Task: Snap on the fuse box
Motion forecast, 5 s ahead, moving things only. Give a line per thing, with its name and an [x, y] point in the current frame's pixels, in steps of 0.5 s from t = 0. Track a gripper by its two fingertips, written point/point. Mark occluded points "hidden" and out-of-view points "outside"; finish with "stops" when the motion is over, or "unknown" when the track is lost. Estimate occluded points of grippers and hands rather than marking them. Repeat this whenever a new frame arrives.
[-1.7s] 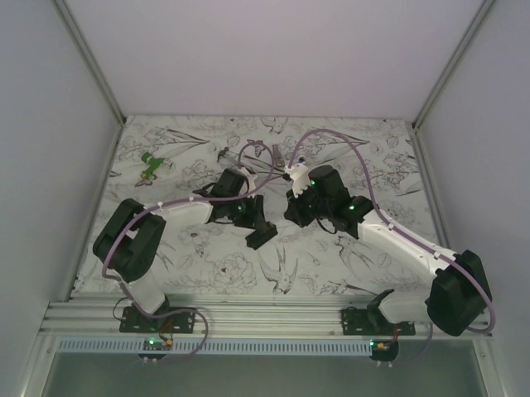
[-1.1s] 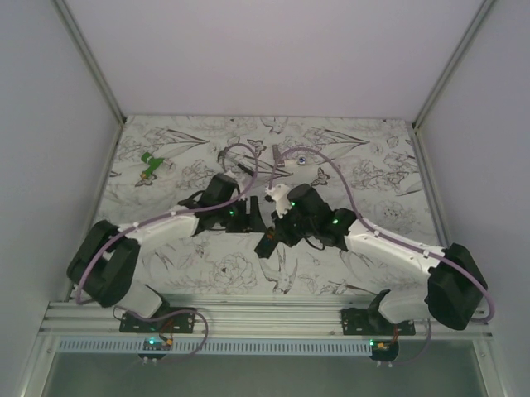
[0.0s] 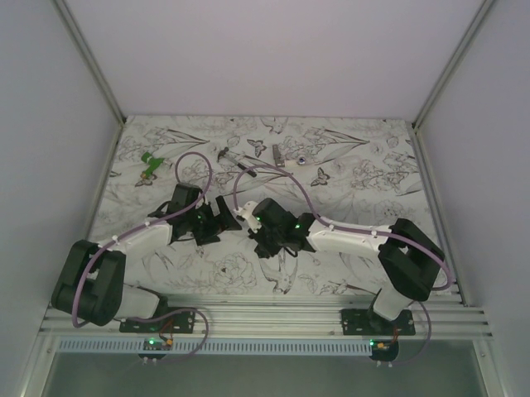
black fuse box: [267, 243] [267, 243] [267, 243] [267, 243] [267, 243] [261, 239] [256, 236] [255, 236] [258, 237] [275, 245] [282, 246]
robot's left gripper: [220, 239]/[240, 227] [220, 240]/[241, 229] [221, 240]/[241, 229] [221, 241]/[241, 229] [221, 241]/[241, 229] [221, 241]/[241, 229] [213, 243]/[234, 230] [194, 240]/[213, 223] [192, 241]/[211, 225] [195, 240]/[215, 225] [201, 242]/[222, 230]
robot's right gripper: [262, 248]/[262, 248] [262, 247]/[262, 247] [262, 247]/[262, 247] [262, 248]/[262, 248] [261, 248]/[261, 248] [258, 245]/[258, 245] [251, 241]/[251, 241] [252, 242]/[252, 242] [253, 243]/[253, 243] [269, 252]/[269, 252] [270, 256]/[275, 252]

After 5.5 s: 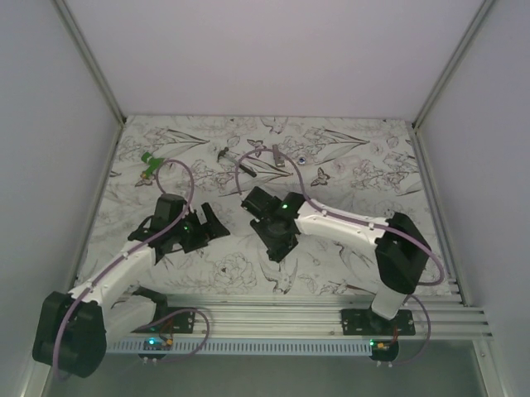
black fuse box: [282, 246] [282, 246] [280, 247] [266, 254] stops
robot's left gripper: [207, 243]/[228, 232] [226, 250]/[245, 243] [231, 252]/[246, 246] [233, 253]/[245, 248] [223, 249]/[236, 244] [216, 247]/[231, 242] [215, 247]/[230, 242] [214, 247]/[229, 241] [211, 248]/[226, 242] [205, 249]/[220, 241] [204, 248]/[220, 240]
robot's right gripper: [271, 248]/[277, 244] [309, 225]/[314, 223] [298, 243]/[301, 241] [284, 249]/[287, 247] [257, 249]/[260, 248] [250, 251]/[253, 250] [254, 254]/[256, 253] stops

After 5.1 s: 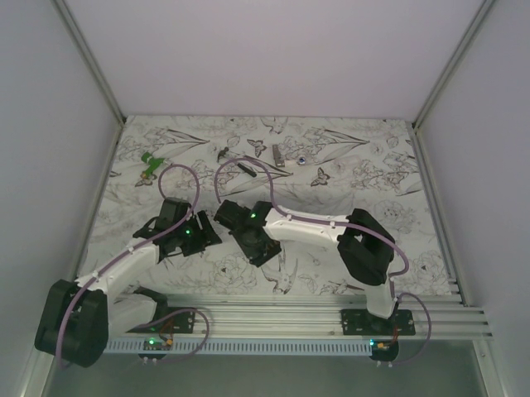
black fuse box: [266, 254] [266, 254] [266, 254] [266, 254] [266, 254] [266, 253] [267, 249] [269, 242] [270, 239] stops
robot's left gripper: [204, 248]/[220, 240] [204, 248]/[220, 240] [204, 248]/[220, 240] [204, 248]/[220, 240] [204, 248]/[220, 240] [204, 247]/[220, 240] [205, 247]/[221, 239] [211, 249]/[227, 241] [229, 242]/[246, 238] [253, 240]/[268, 238] [261, 243]/[275, 240]
robot's right gripper: [255, 256]/[255, 256] [256, 256]/[256, 256] [256, 257]/[256, 257] [256, 258]/[256, 258] [256, 259]/[256, 259] [257, 259]/[257, 259] [255, 254]/[255, 254] [254, 248]/[263, 240] [284, 230]/[298, 226] [285, 226]/[297, 226] [270, 223]/[281, 224]

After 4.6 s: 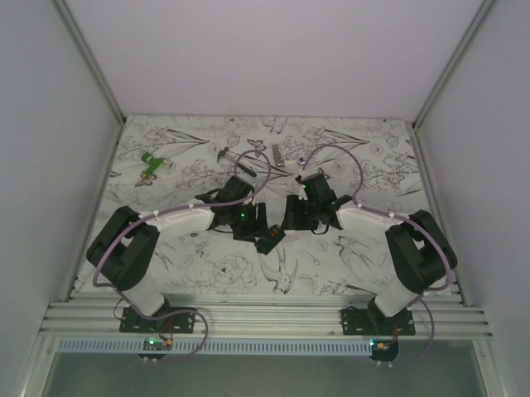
robot's left gripper: [256, 241]/[271, 239] [261, 242]/[276, 240] [230, 236]/[252, 230] [221, 235]/[245, 229] [220, 237]/[244, 231] [220, 237]/[244, 231] [220, 237]/[244, 231] [213, 238]/[237, 231] [199, 241]/[224, 234] stops
robot's right gripper: [282, 228]/[294, 228] [271, 219]/[282, 220] [316, 167]/[341, 172] [333, 153]/[356, 157] [345, 172]/[369, 176] [347, 162]/[365, 166] [349, 169]/[359, 171] [319, 187]/[330, 187] [273, 225]/[285, 222] [260, 231]/[271, 229] [258, 233]/[269, 230]

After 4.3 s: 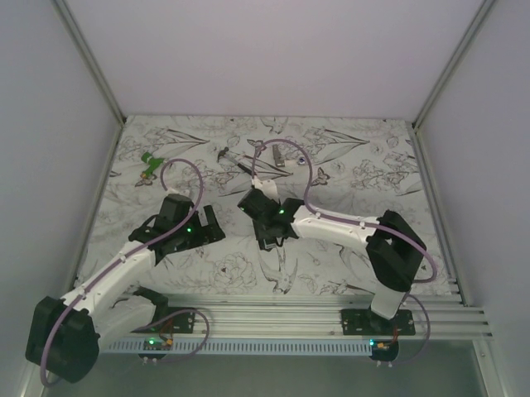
robot's left gripper: [198, 242]/[223, 234] [198, 242]/[223, 234] [198, 242]/[223, 235] [198, 242]/[223, 234] [198, 242]/[223, 234] [202, 243]/[226, 236] [238, 226]/[255, 222] [256, 224]/[264, 221] [258, 224]/[261, 223] [253, 222]/[267, 219] [254, 217]/[266, 217]
robot's right gripper: [262, 232]/[273, 229] [258, 233]/[269, 230] [258, 232]/[269, 230] [258, 230]/[271, 227] [258, 230]/[271, 227] [252, 232]/[272, 226] [268, 221]/[279, 220] [265, 222]/[268, 222] [266, 221]/[268, 221] [270, 221]/[277, 221] [279, 233]/[288, 233]

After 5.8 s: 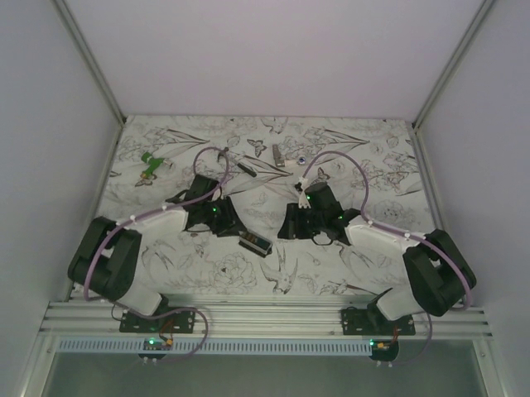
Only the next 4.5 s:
black fuse box: [255, 243] [260, 253] [260, 254] [265, 252] [267, 250] [267, 249] stops
clear fuse box cover: [255, 242] [260, 251] [260, 252] [265, 251] [267, 248] [267, 247] stops
robot's left gripper: [239, 233]/[246, 230] [237, 245]/[252, 236] [238, 251]/[253, 245] [250, 249]/[257, 245] [250, 251]/[260, 246] [250, 249]/[260, 245] [235, 247]/[254, 242] [189, 221]/[216, 212] [147, 213]/[175, 204] [162, 208]/[190, 207]
robot's right gripper: [278, 236]/[287, 235] [276, 244]/[289, 245] [265, 254]/[278, 256] [267, 249]/[280, 250] [270, 244]/[283, 245] [268, 240]/[279, 241] [274, 234]/[287, 233] [331, 192]/[357, 197] [364, 203]/[390, 211] [351, 196]/[377, 197]

